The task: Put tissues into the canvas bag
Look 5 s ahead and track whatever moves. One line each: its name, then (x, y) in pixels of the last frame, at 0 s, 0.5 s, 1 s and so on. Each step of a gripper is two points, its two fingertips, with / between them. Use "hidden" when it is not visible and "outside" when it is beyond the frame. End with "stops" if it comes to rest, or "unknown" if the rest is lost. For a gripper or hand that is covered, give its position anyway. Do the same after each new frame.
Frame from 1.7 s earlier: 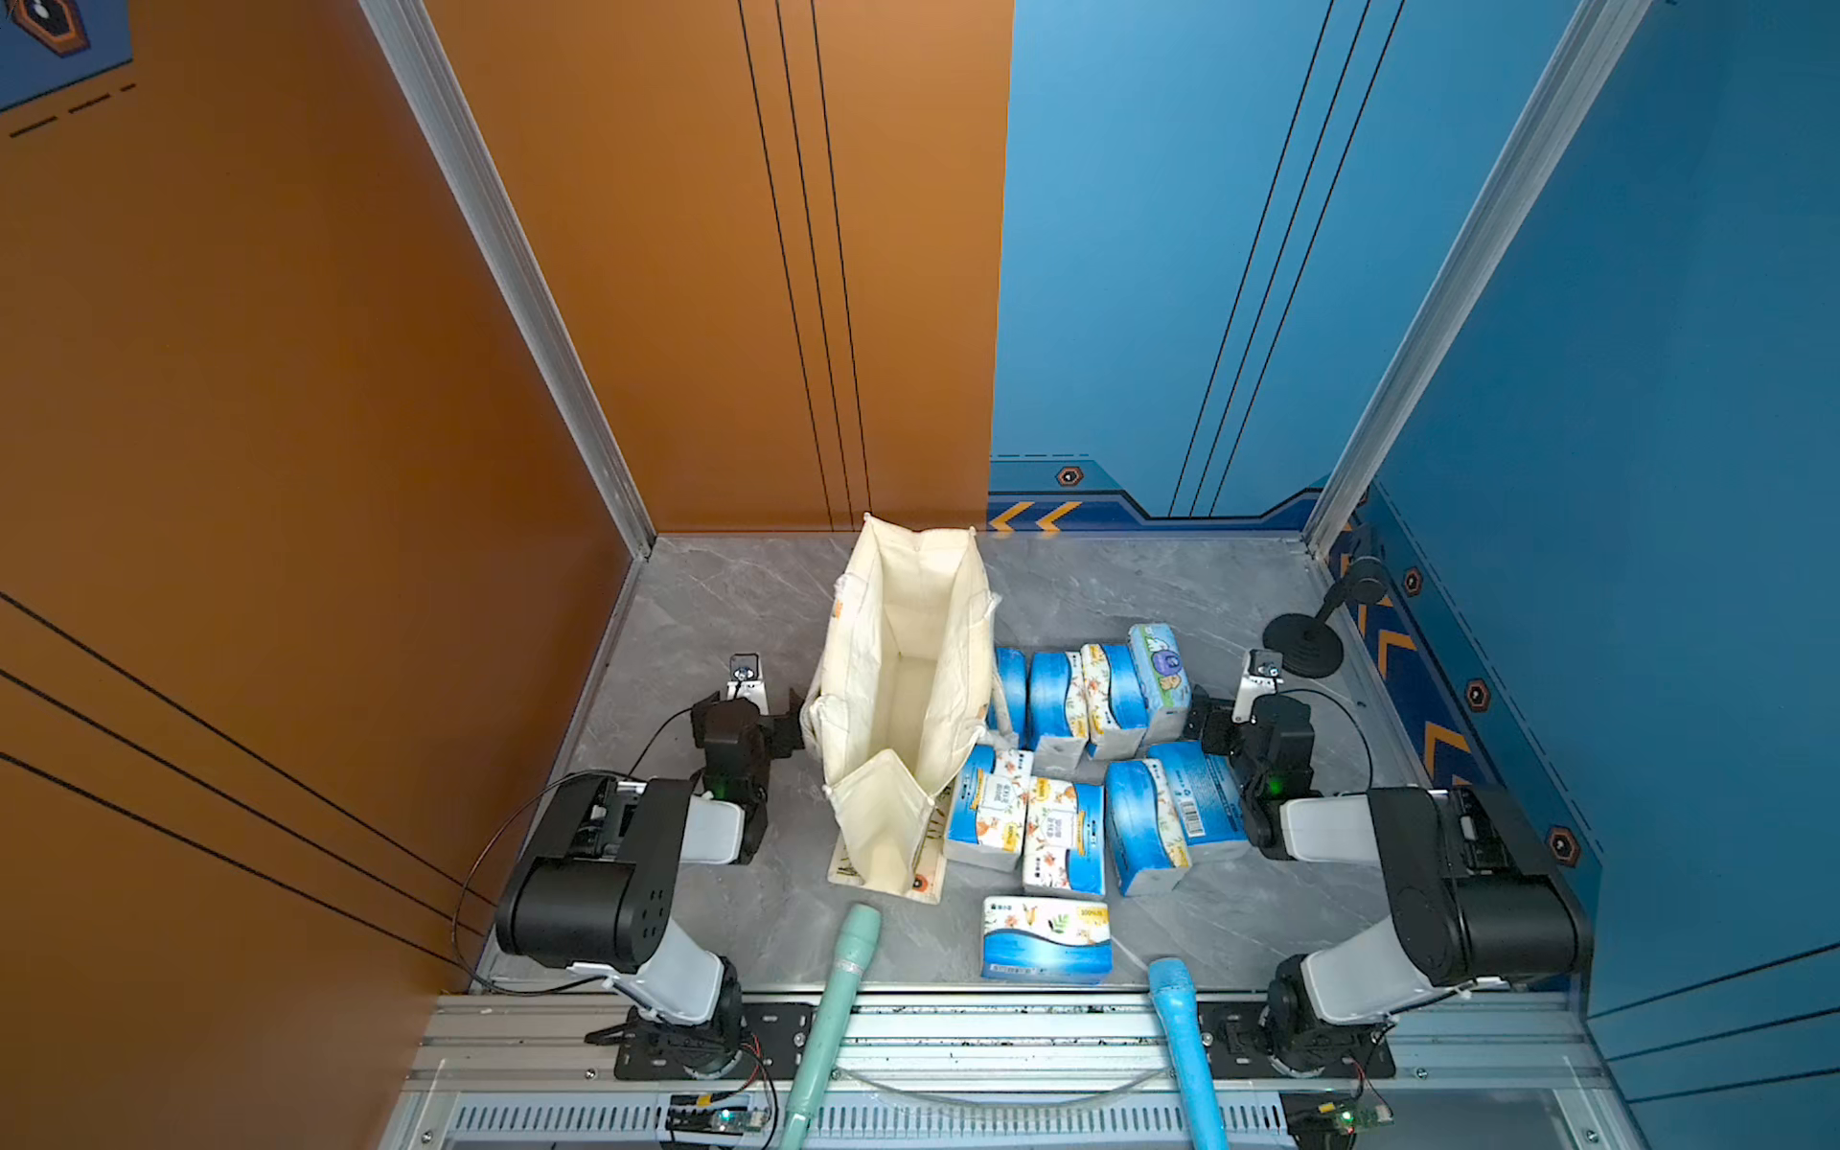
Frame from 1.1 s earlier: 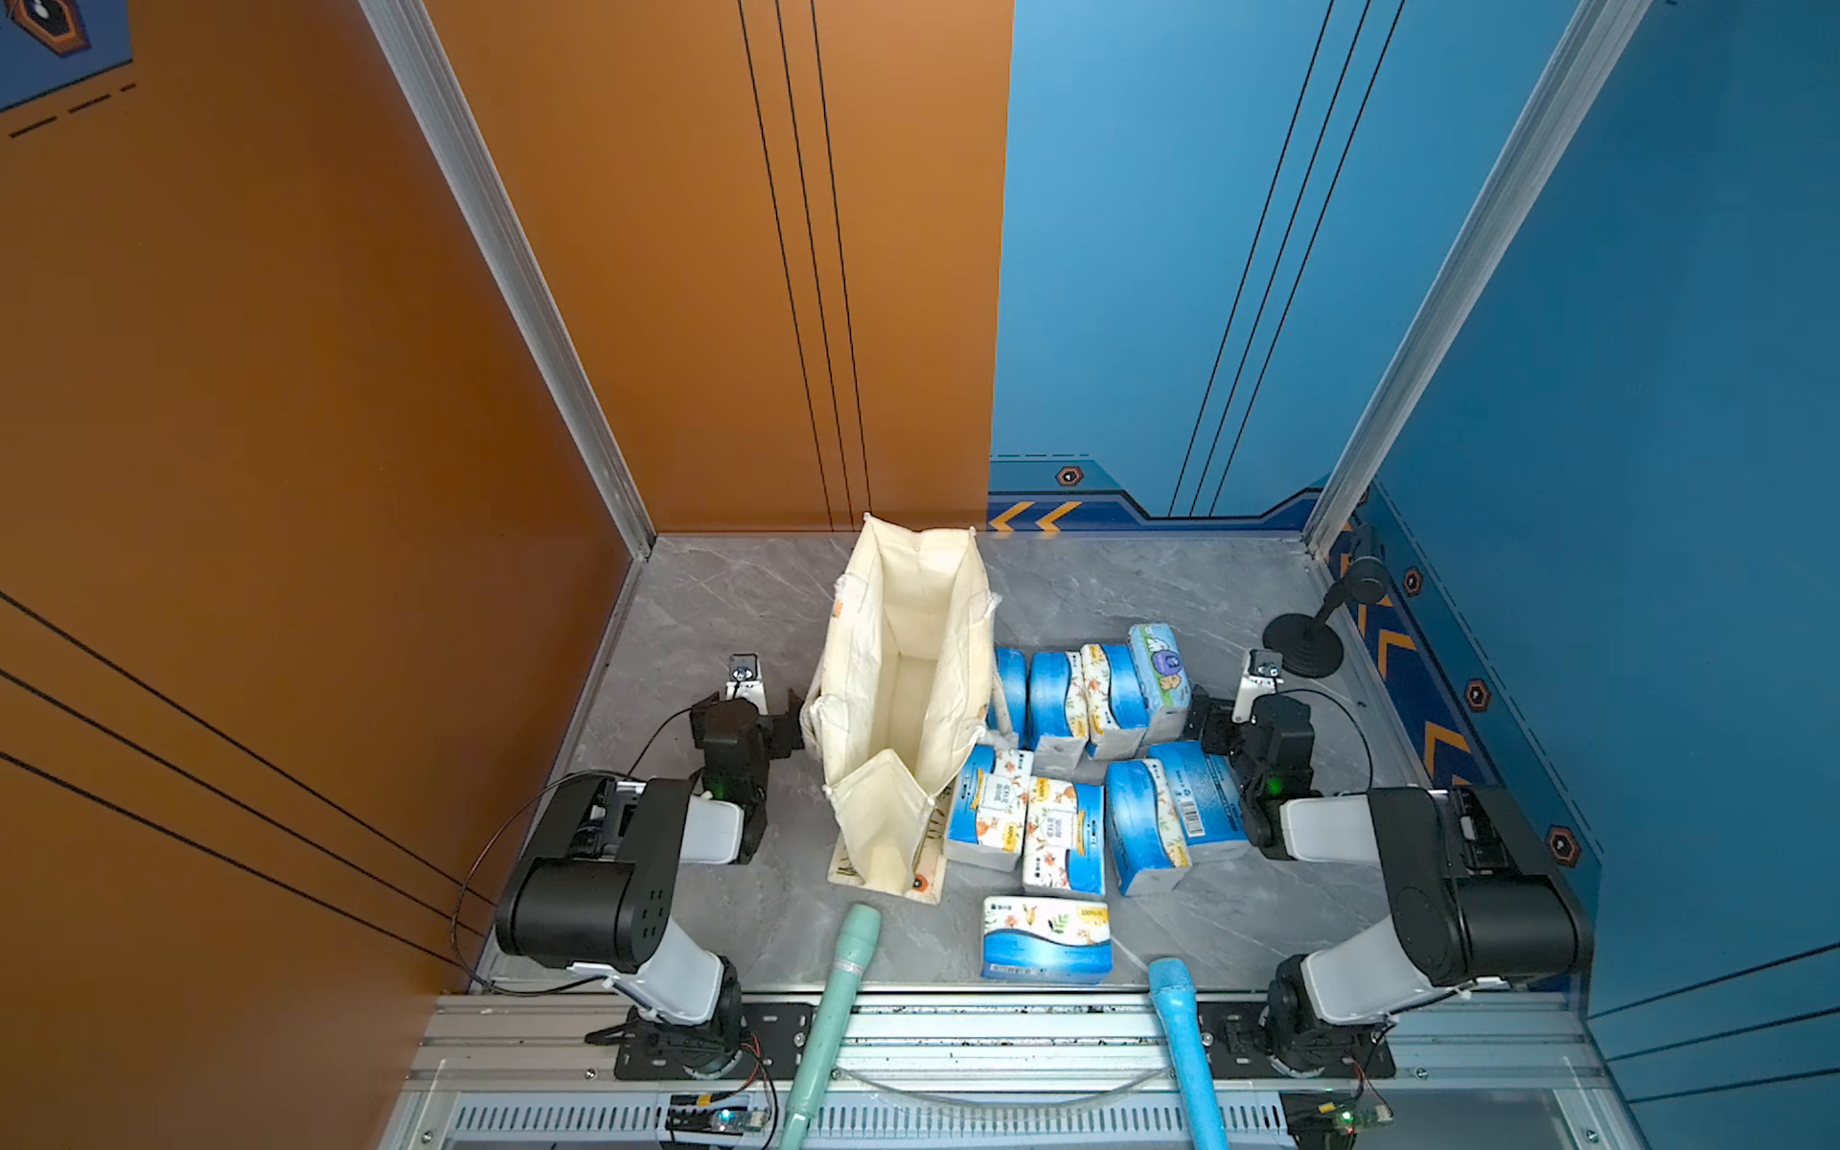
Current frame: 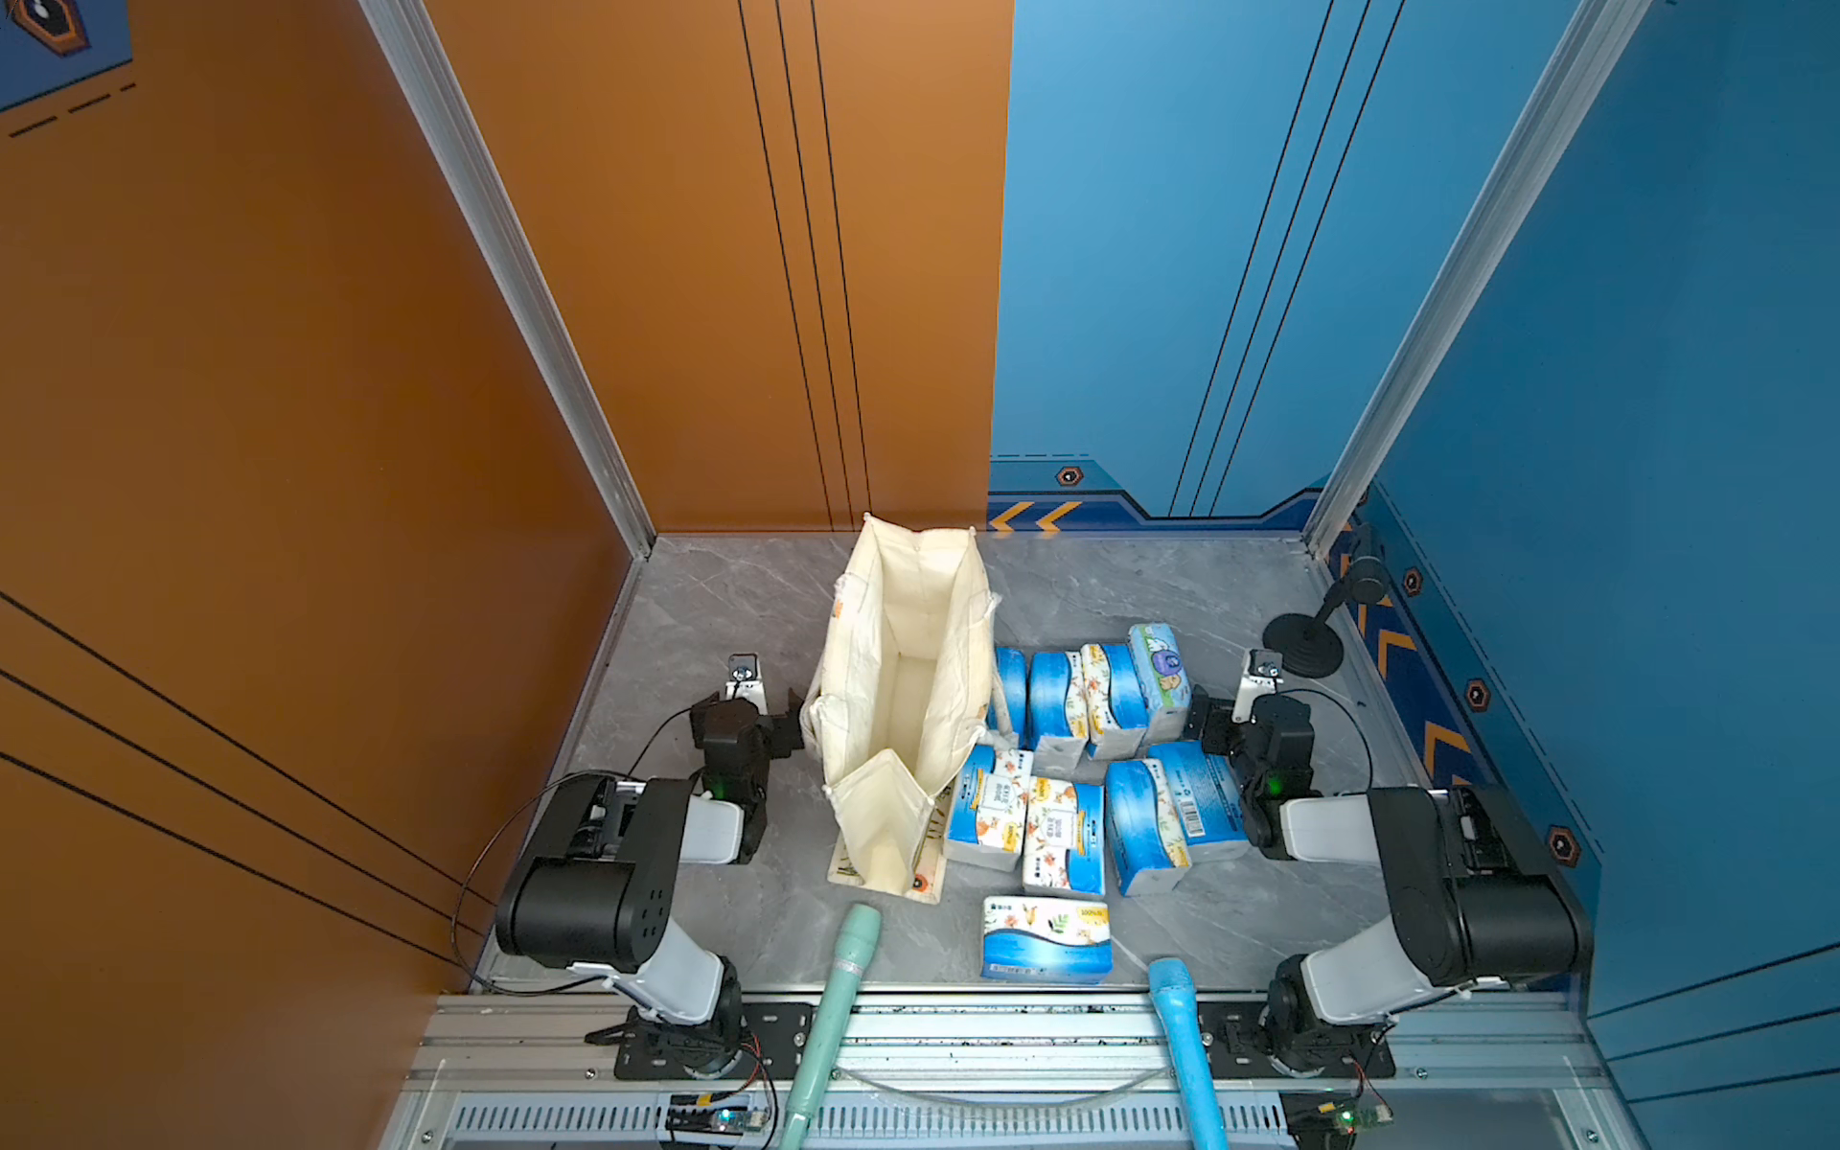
left gripper: (710, 693)/(794, 690) (710, 693)/(794, 690) (710, 693)/(794, 690) (710, 693)/(794, 690) (710, 693)/(794, 690) (710, 693)/(794, 690) (711, 693)/(794, 690) (714, 693)/(795, 690) (711, 673)/(786, 669) (727, 642)/(782, 642) (783, 637)/(809, 650)
right gripper: (1196, 696)/(1274, 699) (1196, 696)/(1274, 699) (1196, 696)/(1274, 699) (1196, 696)/(1274, 699) (1196, 696)/(1274, 699) (1196, 696)/(1274, 699) (1196, 696)/(1274, 699) (1196, 696)/(1274, 699) (1206, 682)/(1281, 687) (1207, 670)/(1263, 671) (1168, 693)/(1192, 673)

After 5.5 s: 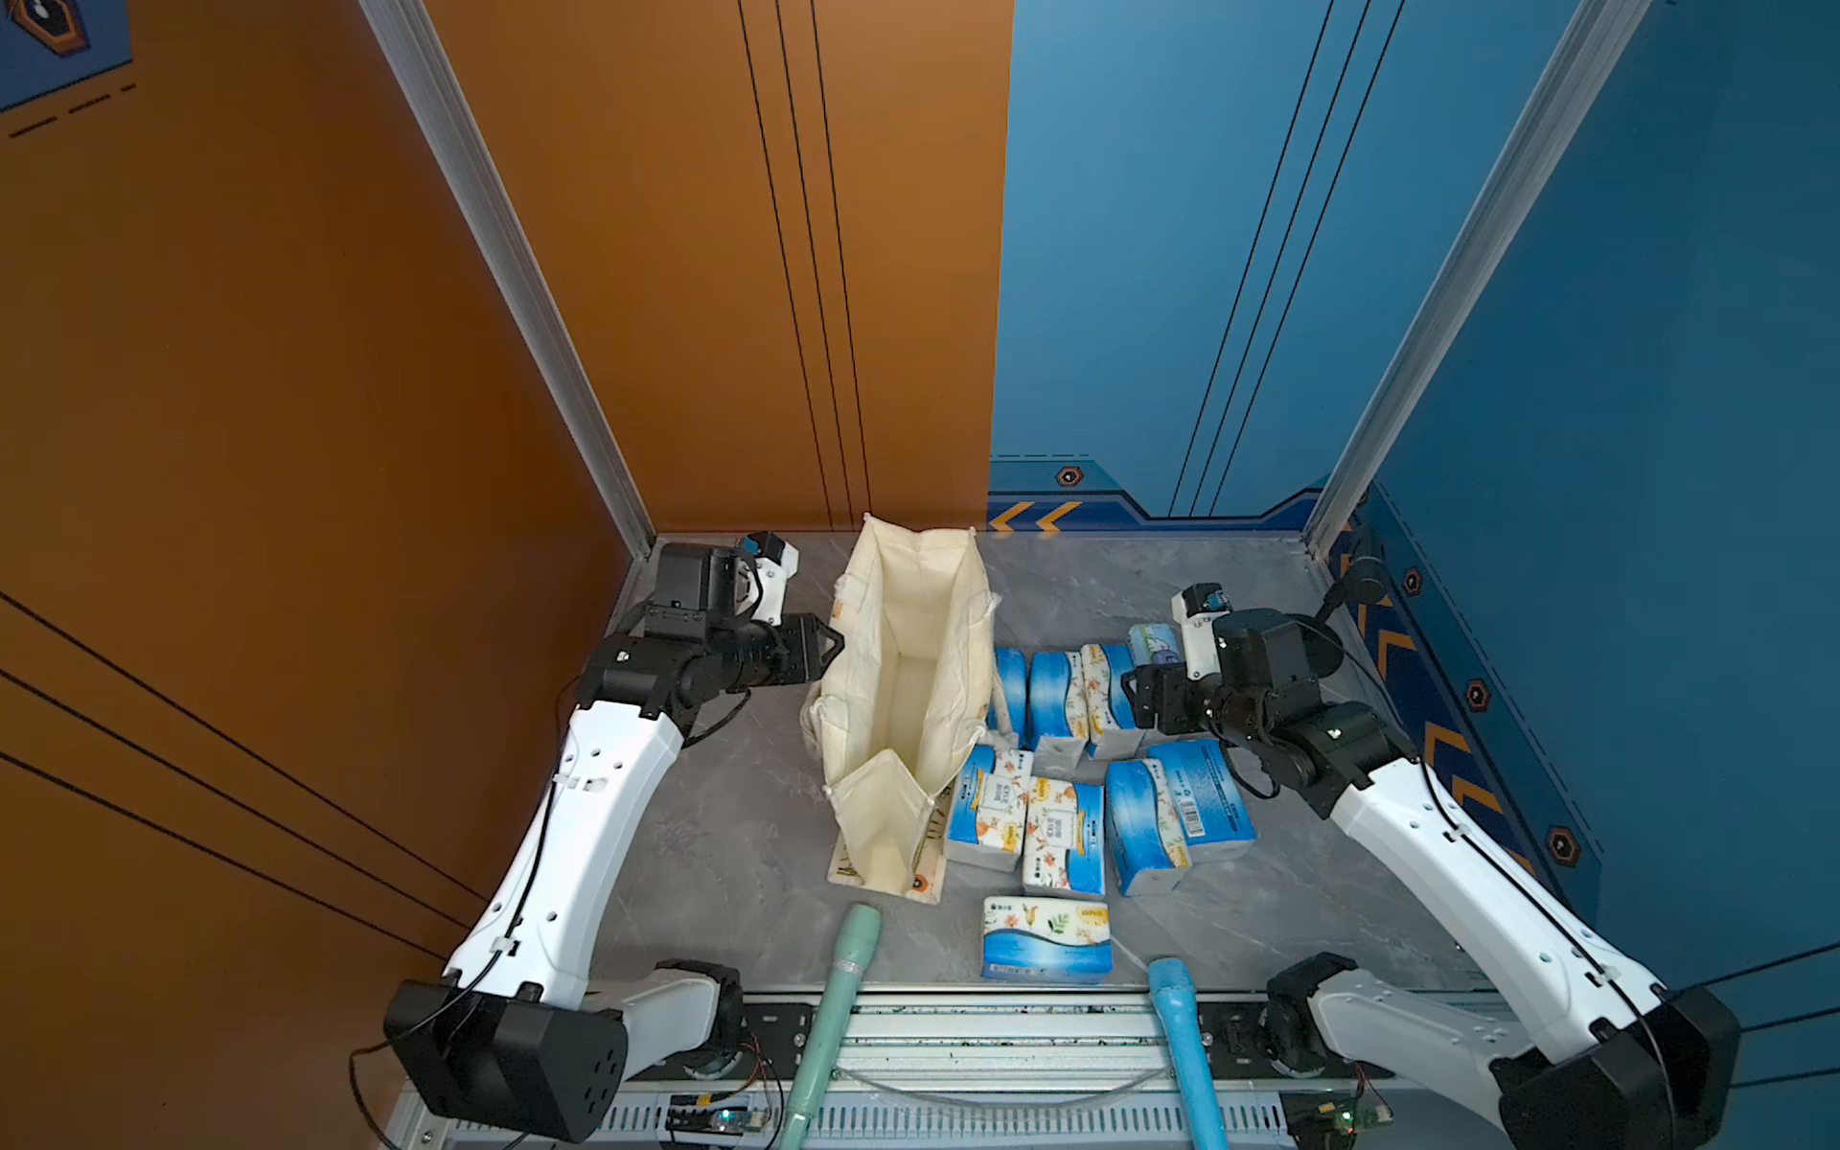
right gripper: (1130, 716)/(1121, 676) (1098, 712)/(1085, 671) (1067, 708)/(1048, 666) (1035, 704)/(1012, 661) (1021, 688)/(999, 652) (1006, 671)/(986, 642) (1009, 653)/(996, 633) (1031, 642)/(1023, 625) (1070, 639)/(1076, 618) (1121, 636)/(1163, 625) (1136, 667)/(1185, 658)

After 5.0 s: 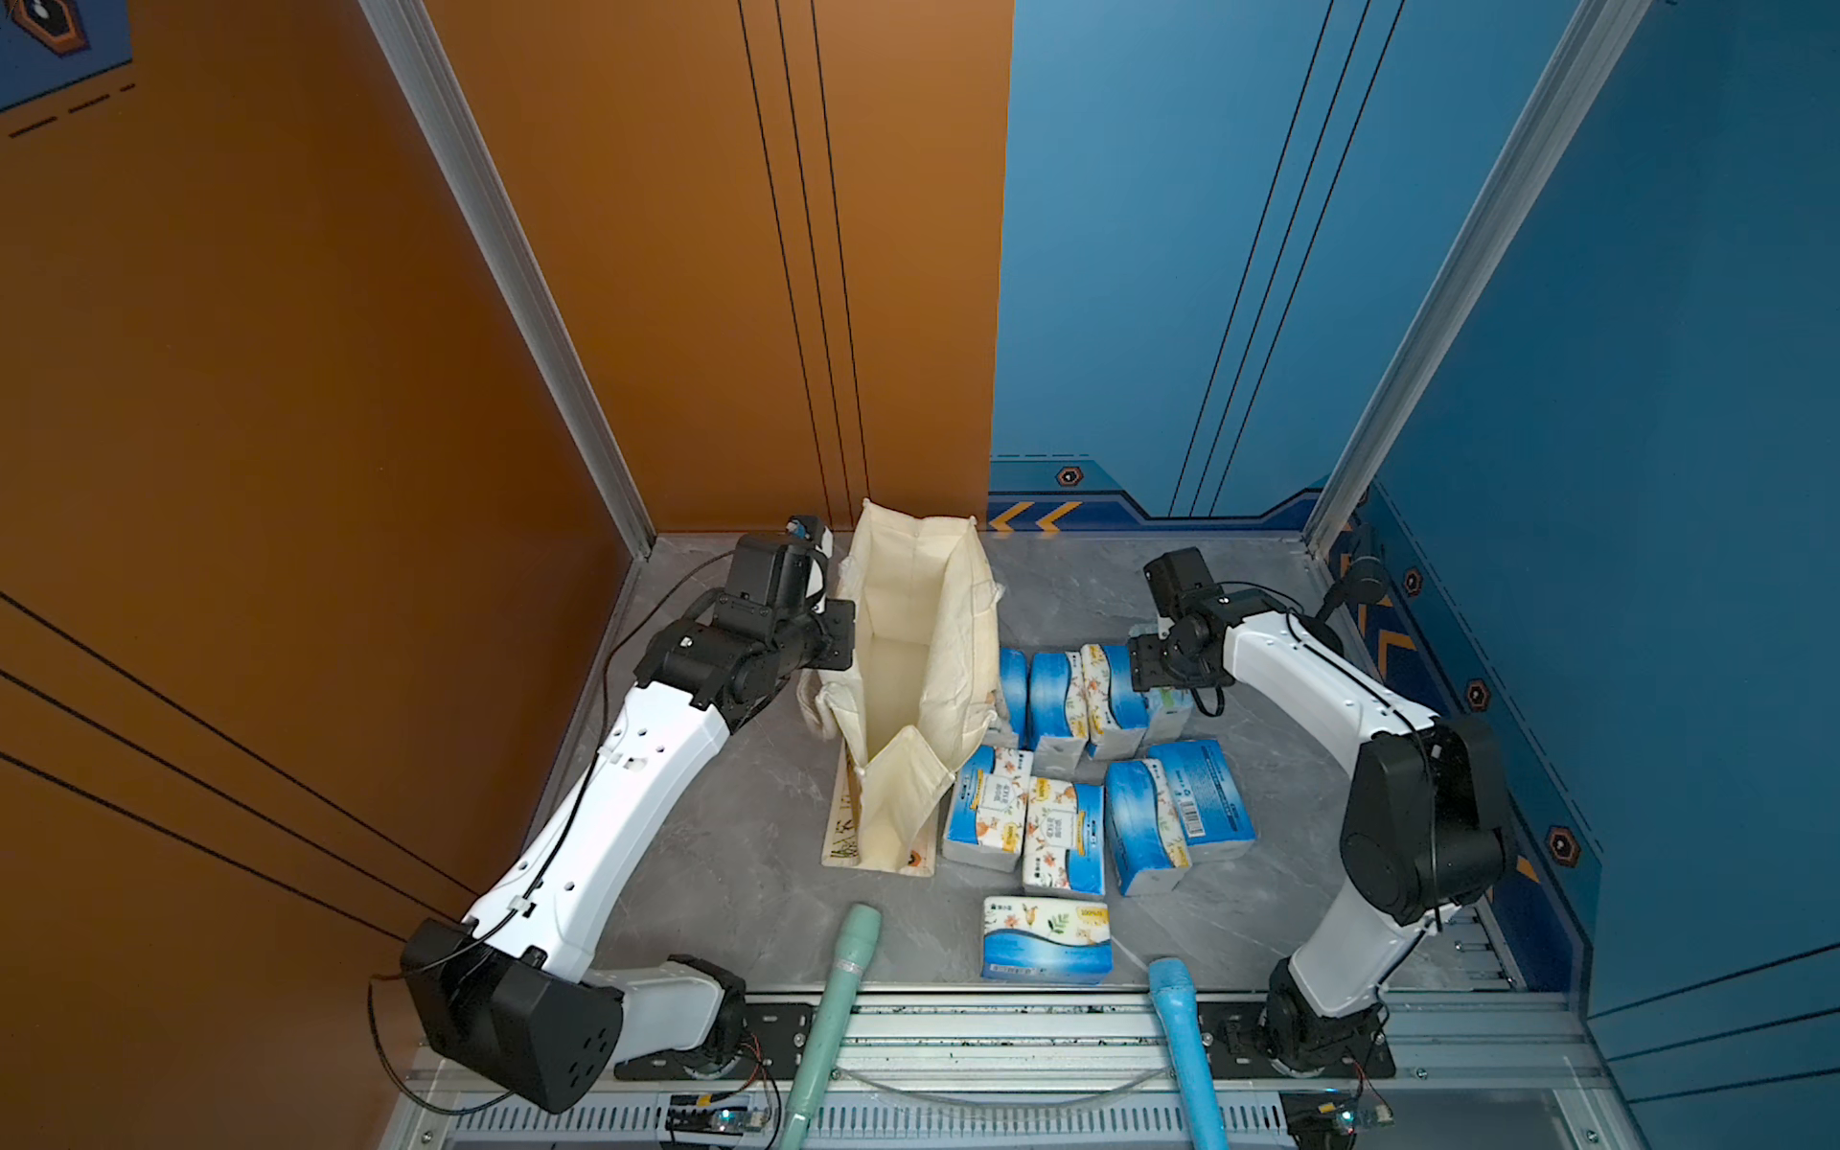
pale blue-green tissue pack: (1159, 678) (1159, 678) (1116, 666) (1017, 638) (920, 612) (907, 602) (894, 592) (891, 690) stops
right gripper: (1136, 667)/(1185, 658) (1139, 670)/(1185, 664) (1102, 665)/(1135, 654) (1018, 654)/(1028, 633) (937, 644)/(923, 612) (916, 631)/(913, 599) (894, 618)/(903, 586) (877, 638)/(914, 615) (1015, 618)/(1000, 578) (1113, 693)/(1130, 662) (1117, 772)/(1165, 753)

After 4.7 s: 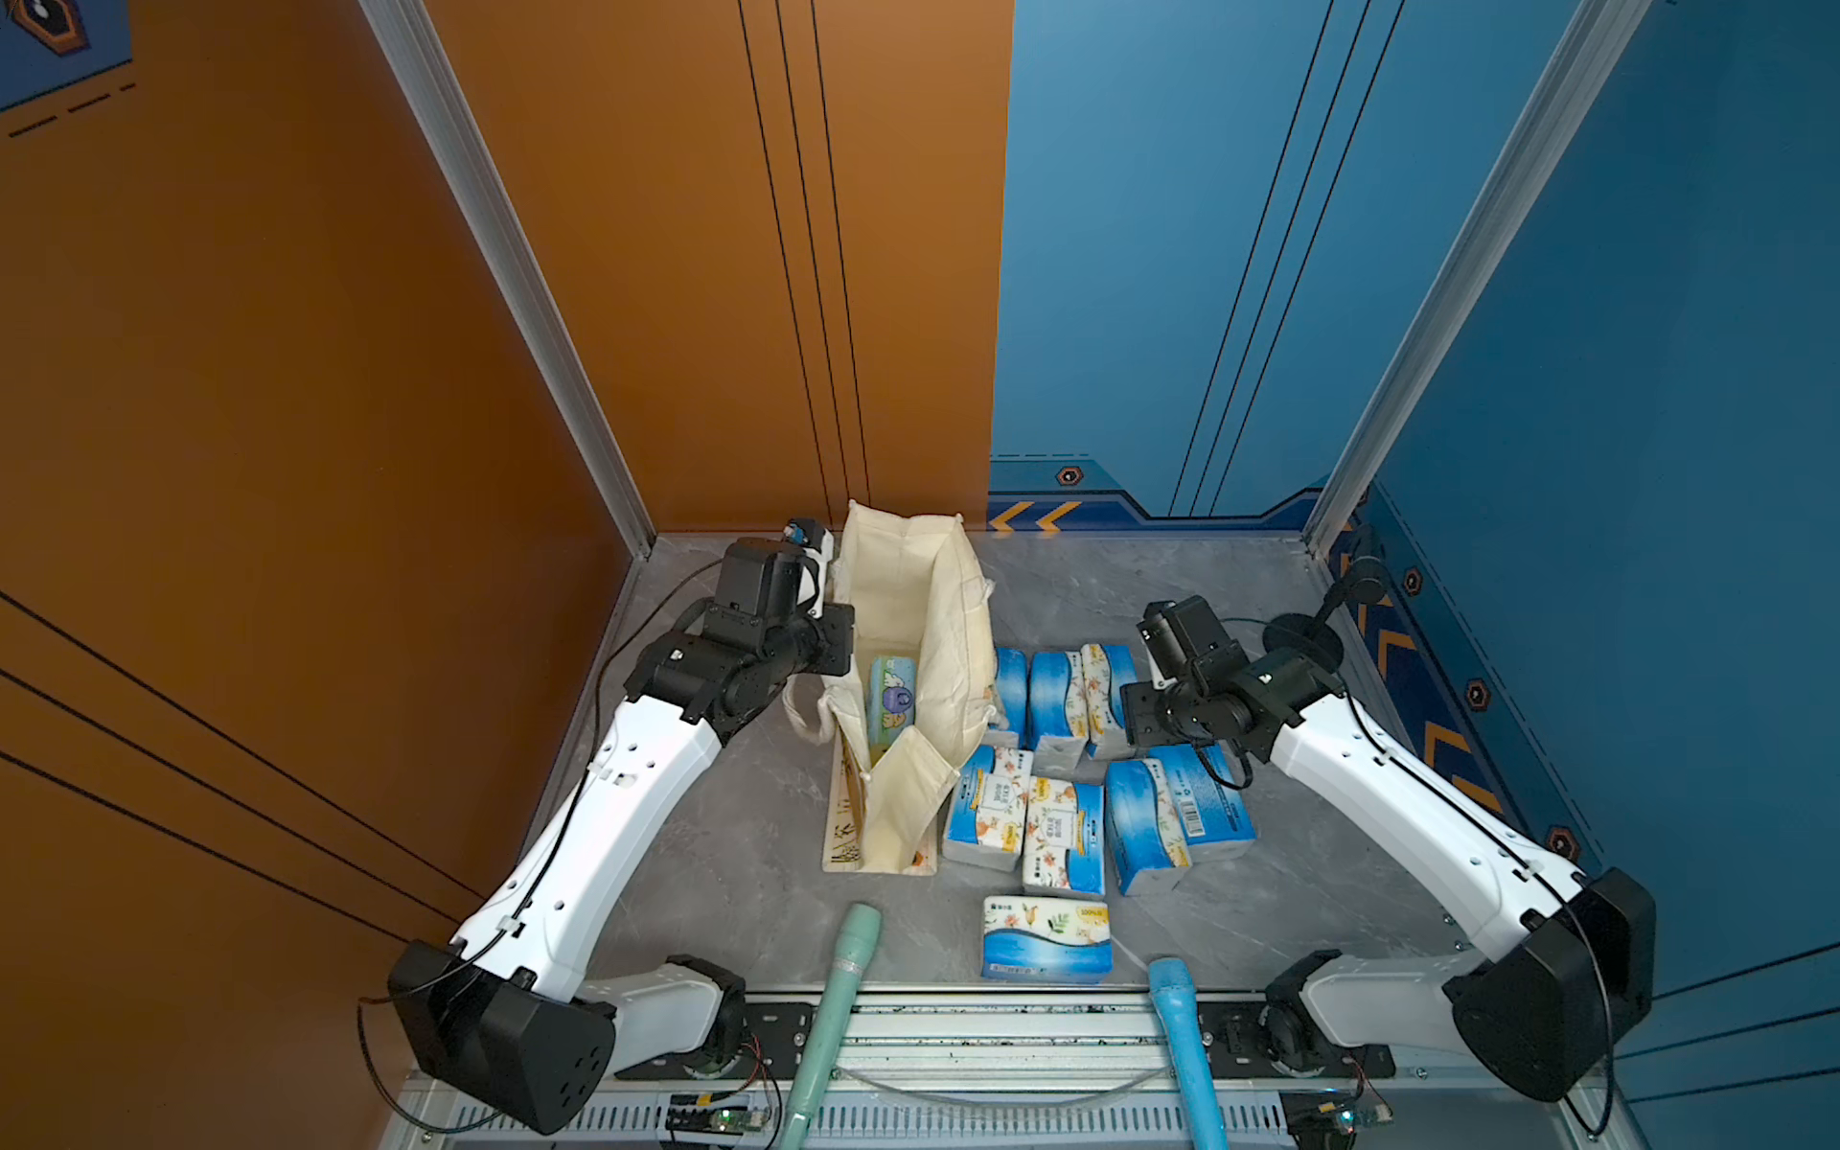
blue and white tissue pack: (1147, 825) (1147, 825) (1147, 825) (1147, 825) (1138, 761) (1126, 680) (1047, 659) (952, 653) (897, 676) stops
right gripper: (1124, 727)/(1161, 704) (1113, 802)/(1167, 785) (1118, 822)/(1179, 802) (1116, 822)/(1176, 807) (1120, 773)/(1151, 749) (1126, 711)/(1119, 676) (1046, 689)/(1047, 654) (944, 677)/(964, 644) (877, 687)/(923, 664) (880, 676)/(917, 650) (1038, 644)/(1021, 604)

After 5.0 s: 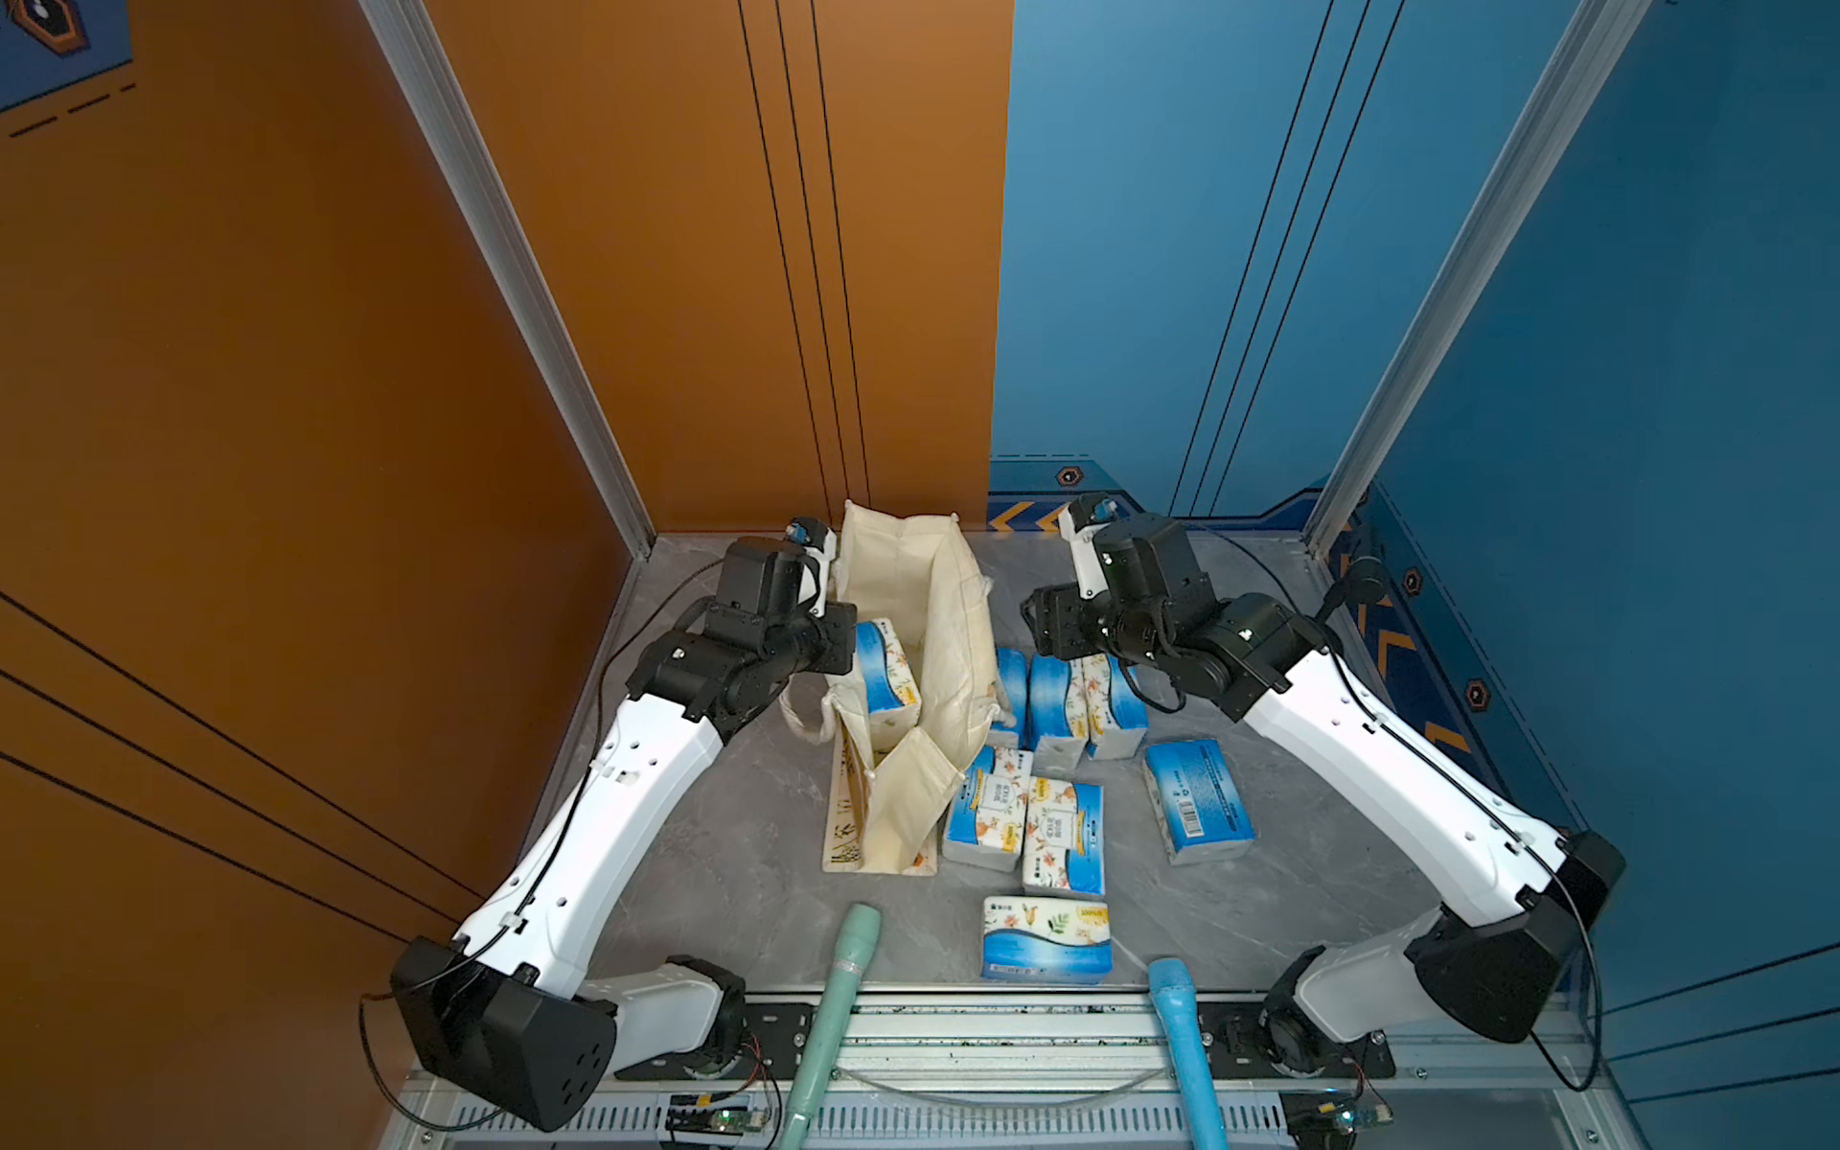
blue and white tissue pack: (1046, 937) (1046, 937) (1046, 937) (1046, 937) (1046, 937) (1046, 937) (1046, 938) (1044, 940) (1056, 868) (1064, 748) (935, 634)
right gripper: (1038, 644)/(1021, 604) (1072, 730)/(1059, 686) (1107, 816)/(1098, 768) (1067, 940)/(1041, 891) (1052, 963)/(1041, 900) (1043, 982)/(1041, 907) (1037, 988)/(1044, 911) (1035, 980)/(1044, 911) (1053, 896)/(1085, 850) (1058, 770)/(1110, 745) (924, 637)/(963, 623)

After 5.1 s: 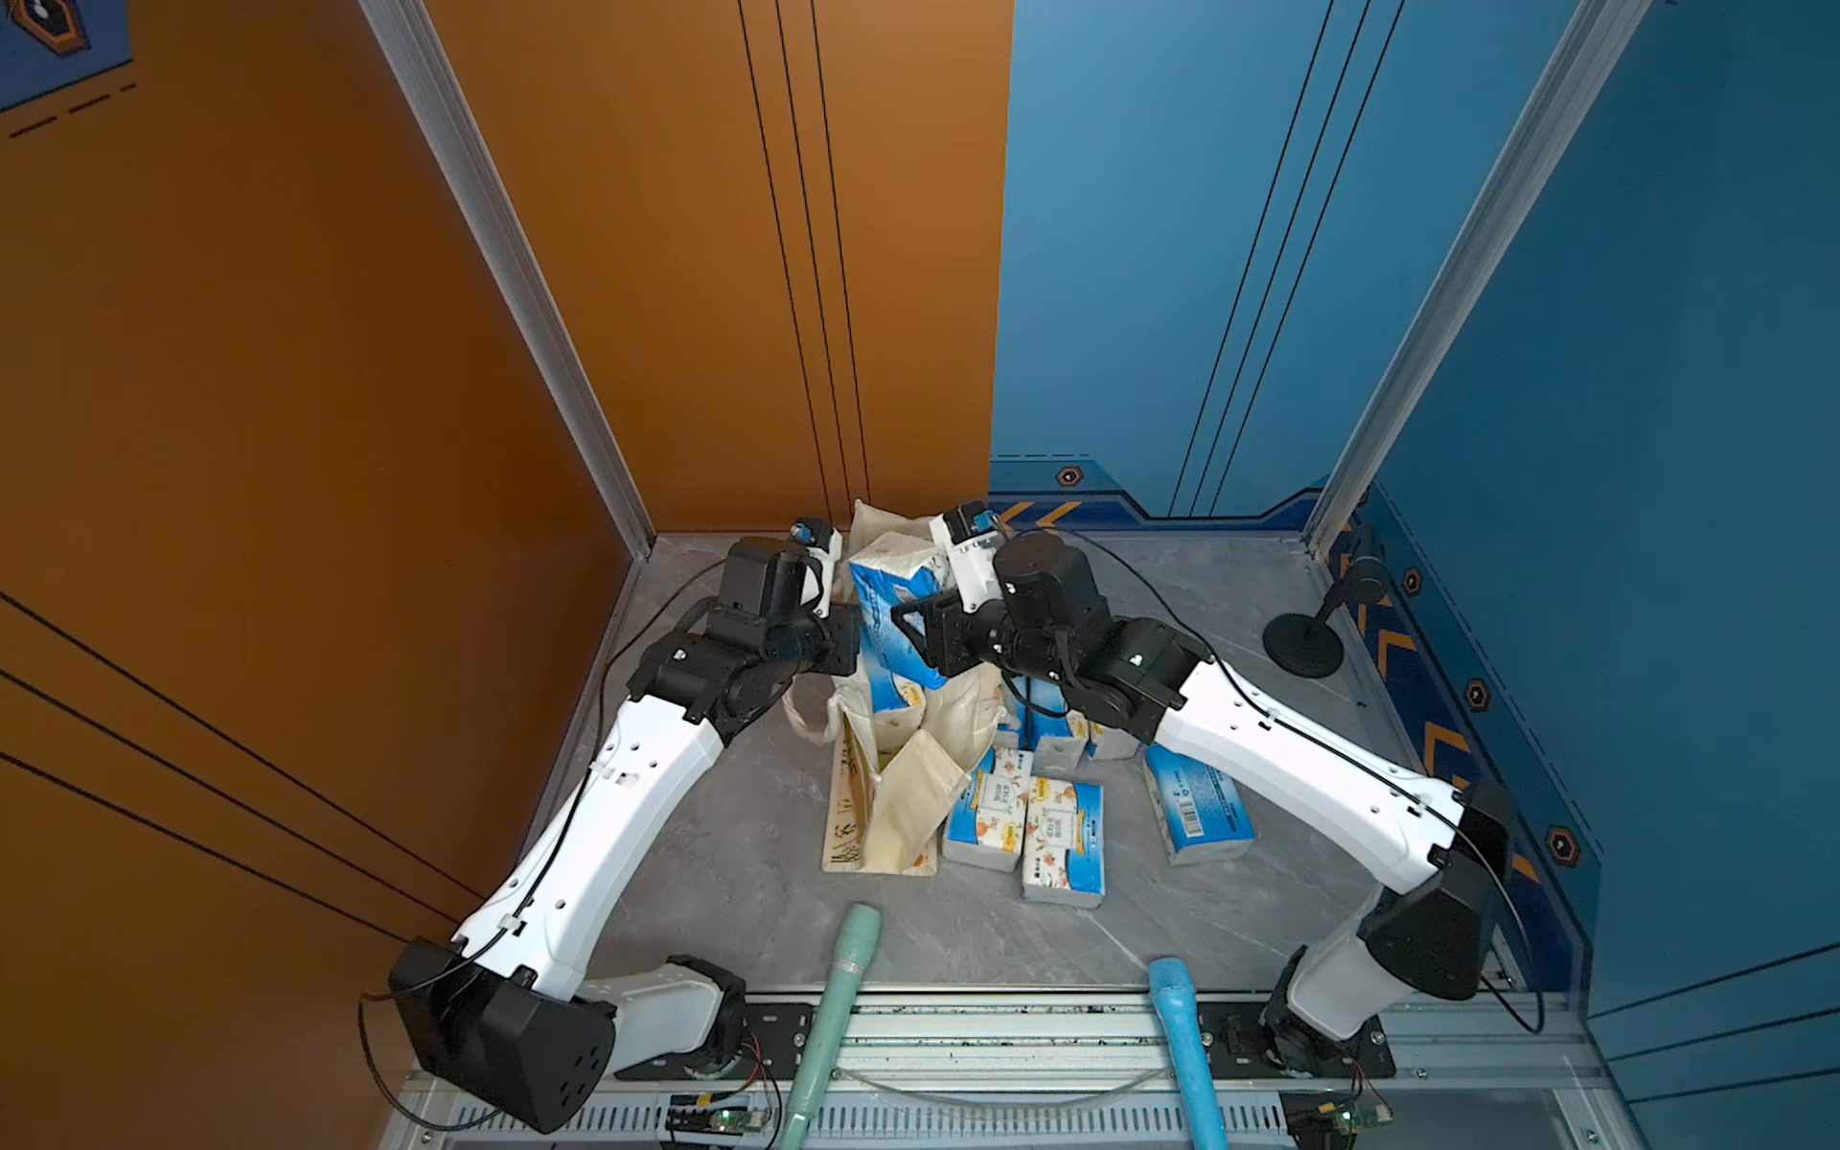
cream canvas bag: (906, 684) (906, 684) (904, 684) (903, 684) (903, 684) (903, 684) (902, 674) (896, 624) (885, 605) (869, 627) (900, 638)
blue and white tissue pack: (903, 615) (900, 650) (900, 658) (900, 657) (899, 652) (896, 650) (894, 646) (896, 626) (888, 665) (875, 716) (909, 708)
left gripper: (857, 638)/(854, 650) (854, 638)/(851, 650) (852, 638)/(849, 650) (849, 636)/(846, 648) (845, 635)/(842, 647) (845, 635)/(842, 646) (840, 627)/(837, 639) (811, 600)/(808, 612) (804, 588)/(802, 599) (847, 592)/(844, 603) (830, 600)/(827, 612)
right gripper: (891, 612)/(926, 601) (880, 650)/(917, 624) (878, 664)/(919, 634) (881, 676)/(920, 640) (989, 643)/(969, 609) (984, 650)/(968, 624) (968, 644)/(957, 630) (977, 601)/(967, 586) (968, 587)/(960, 574) (914, 615)/(905, 604) (970, 610)/(962, 599)

